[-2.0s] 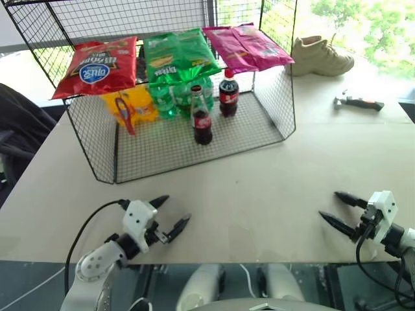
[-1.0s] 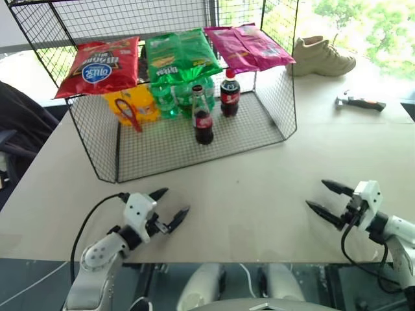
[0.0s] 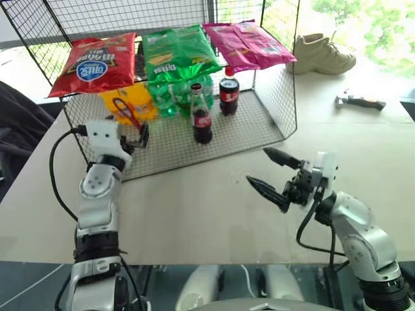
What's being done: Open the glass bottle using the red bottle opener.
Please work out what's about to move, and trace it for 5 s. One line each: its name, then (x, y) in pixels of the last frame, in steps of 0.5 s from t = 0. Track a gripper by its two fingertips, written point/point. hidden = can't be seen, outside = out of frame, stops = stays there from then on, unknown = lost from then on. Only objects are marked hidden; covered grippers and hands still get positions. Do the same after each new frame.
red bottle opener: (126, 112) (124, 113) (125, 114) (133, 112) (129, 108) (128, 108) (132, 111) (136, 114) (136, 114) (136, 114) (140, 113)
left gripper: (112, 115)/(146, 121) (109, 107)/(141, 108) (123, 102)/(130, 103) (129, 103)/(134, 101) (124, 97)/(128, 95) (124, 94)/(126, 92) (126, 94)/(130, 92) (129, 95)/(133, 93) (133, 100)/(137, 98) (135, 105)/(139, 104) (134, 108)/(137, 106)

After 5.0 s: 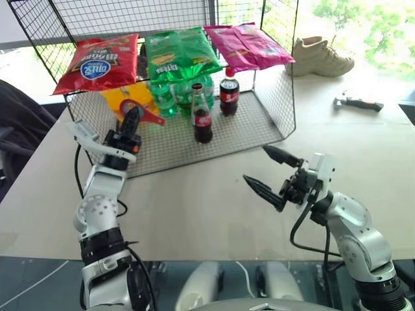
red bottle opener: (140, 113) (152, 113) (192, 126) (230, 148) (237, 156) (237, 160) (249, 159) (267, 153) (279, 137) (290, 121) (284, 126)
left gripper: (134, 108)/(137, 106) (145, 108)/(148, 107) (188, 118)/(191, 121) (228, 140)/(231, 140) (236, 150)/(238, 148) (237, 154)/(240, 152) (230, 153)/(234, 154) (217, 149)/(224, 155) (198, 129)/(214, 140) (178, 109)/(204, 126) (185, 108)/(211, 119)
right gripper: (243, 175)/(262, 146) (241, 176)/(260, 148) (236, 178)/(253, 153) (222, 190)/(234, 167) (223, 193)/(228, 177) (227, 189)/(229, 183) (239, 182)/(241, 178) (257, 170)/(261, 167) (272, 148)/(277, 144) (286, 125)/(294, 122) (281, 130)/(288, 126)

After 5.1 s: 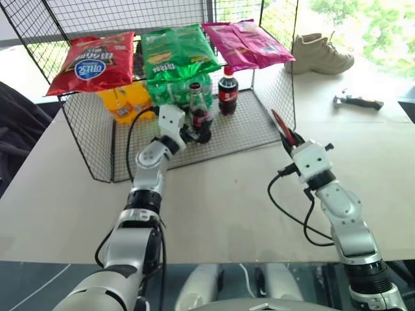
red bottle opener: (283, 127) (286, 129) (286, 125) (286, 124) (289, 123) (290, 121) (288, 122) (288, 122) (287, 121) (287, 120) (284, 119)
glass cola bottle: (200, 117) (200, 117) (199, 117) (201, 120) (217, 136) (226, 155) stops
metal bottle cap: (195, 86) (195, 86) (194, 86) (195, 89) (213, 104) (228, 127) (221, 130) stops
left gripper: (186, 108)/(213, 118) (191, 106)/(216, 116) (190, 107)/(215, 115) (192, 111)/(217, 120) (211, 127)/(236, 141) (222, 141)/(246, 162) (219, 138)/(244, 160) (220, 128)/(244, 153) (221, 127)/(246, 151) (221, 130)/(246, 151) (223, 131)/(245, 149)
right gripper: (279, 132)/(287, 127) (283, 133)/(291, 129) (282, 129)/(290, 126) (283, 129)/(290, 125) (285, 127)/(293, 123) (285, 125)/(293, 122) (284, 126)/(292, 123) (284, 127)/(292, 123) (283, 126)/(292, 122) (283, 125)/(291, 121) (279, 123)/(288, 120)

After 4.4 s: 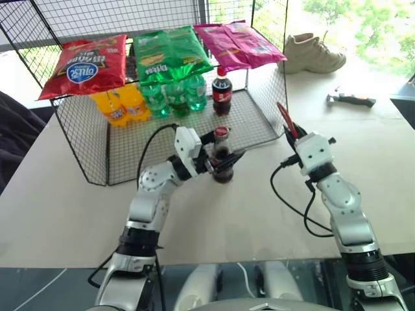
red bottle opener: (287, 121) (284, 119) (281, 117) (241, 126) (233, 131) (235, 133) (231, 134) (233, 133) (235, 131) (237, 120) (239, 117)
metal bottle cap: (222, 131) (223, 132) (224, 132) (226, 130) (224, 131) (224, 132) (222, 132) (224, 132) (226, 132) (229, 126) (222, 199)
left gripper: (221, 130)/(246, 151) (223, 131)/(245, 149) (224, 132)/(244, 147) (225, 129)/(244, 141) (224, 131)/(243, 142) (224, 131)/(244, 143) (222, 132)/(242, 143) (223, 132)/(243, 143) (224, 132)/(244, 143) (228, 130)/(248, 143) (228, 130)/(248, 143)
right gripper: (283, 125)/(292, 122) (280, 123)/(289, 120) (277, 122)/(286, 119) (244, 129)/(246, 120) (239, 132)/(241, 124) (242, 134)/(244, 126) (237, 133)/(238, 126) (238, 127)/(239, 121) (239, 121)/(240, 115) (243, 102)/(244, 97) (245, 98)/(246, 93)

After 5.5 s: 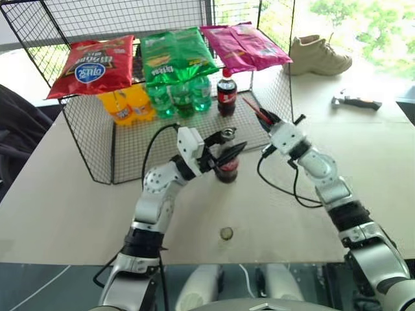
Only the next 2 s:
red bottle opener: (257, 111) (263, 109) (265, 114) (271, 136) (278, 161)
metal bottle cap: (226, 233) (221, 235) (217, 236) stops
left gripper: (227, 130)/(247, 142) (224, 135)/(246, 151) (221, 141)/(244, 163) (203, 158)/(225, 179) (182, 176)/(203, 196)
right gripper: (255, 114)/(260, 108) (259, 115)/(268, 112) (260, 121)/(270, 119) (263, 146)/(277, 140) (267, 176)/(285, 165)

